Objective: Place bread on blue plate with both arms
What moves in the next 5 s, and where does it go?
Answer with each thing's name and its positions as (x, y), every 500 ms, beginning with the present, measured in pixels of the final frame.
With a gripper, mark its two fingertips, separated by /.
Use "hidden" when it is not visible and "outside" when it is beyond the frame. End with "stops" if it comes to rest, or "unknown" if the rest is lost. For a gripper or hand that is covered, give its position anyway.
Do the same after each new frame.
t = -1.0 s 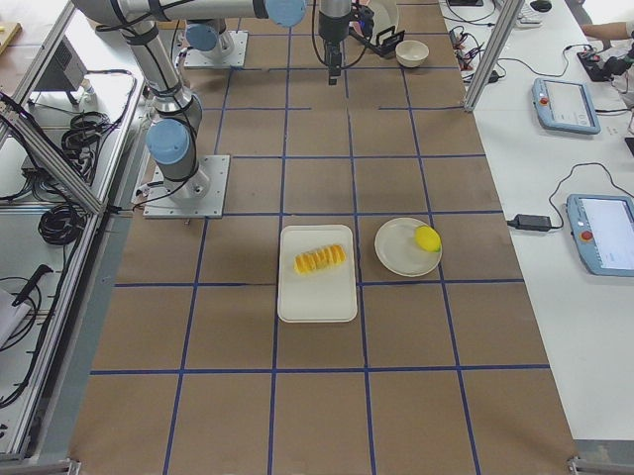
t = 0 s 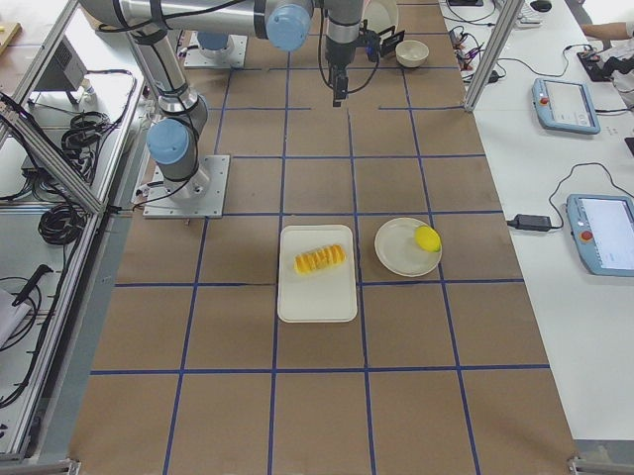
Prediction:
yellow ridged bread: (320, 259) (320, 259) (320, 259) (320, 259) (320, 259) (325, 255) (328, 222) (327, 167) (325, 113) (323, 96) (320, 88)
left gripper: (337, 107)/(338, 100) (331, 199)/(333, 193) (324, 243)/(324, 232) (317, 282)/(315, 267) (316, 279)/(314, 266) (321, 272)/(320, 260) (324, 234)/(323, 225) (320, 175)/(320, 166) (317, 115)/(317, 108) (313, 97)/(314, 91) (310, 89)/(311, 83)

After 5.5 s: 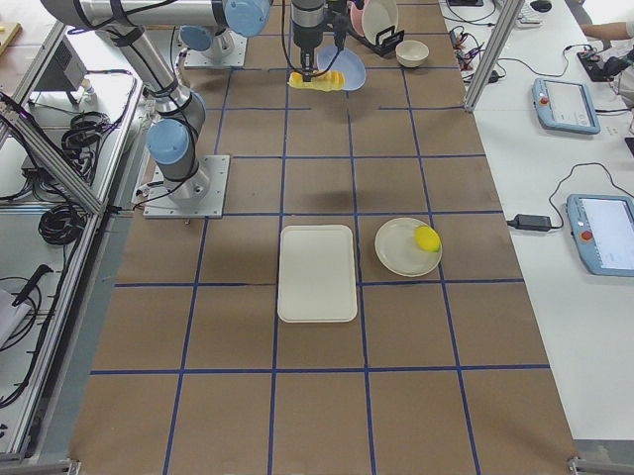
yellow ridged bread: (317, 81) (328, 80) (339, 78) (348, 79) (353, 85) (355, 91) (353, 97) (353, 100) stops
blue plate: (342, 68) (342, 80) (342, 91) (343, 100) stops
left gripper: (307, 82)/(308, 76) (319, 81)/(319, 75) (330, 80)/(331, 74) (340, 81)/(340, 75) (345, 87)/(345, 81) (347, 93)/(348, 87) (347, 98)/(348, 92) (352, 97)/(352, 91) (352, 95)/(351, 88) (340, 91)/(340, 84) (329, 86)/(330, 79)

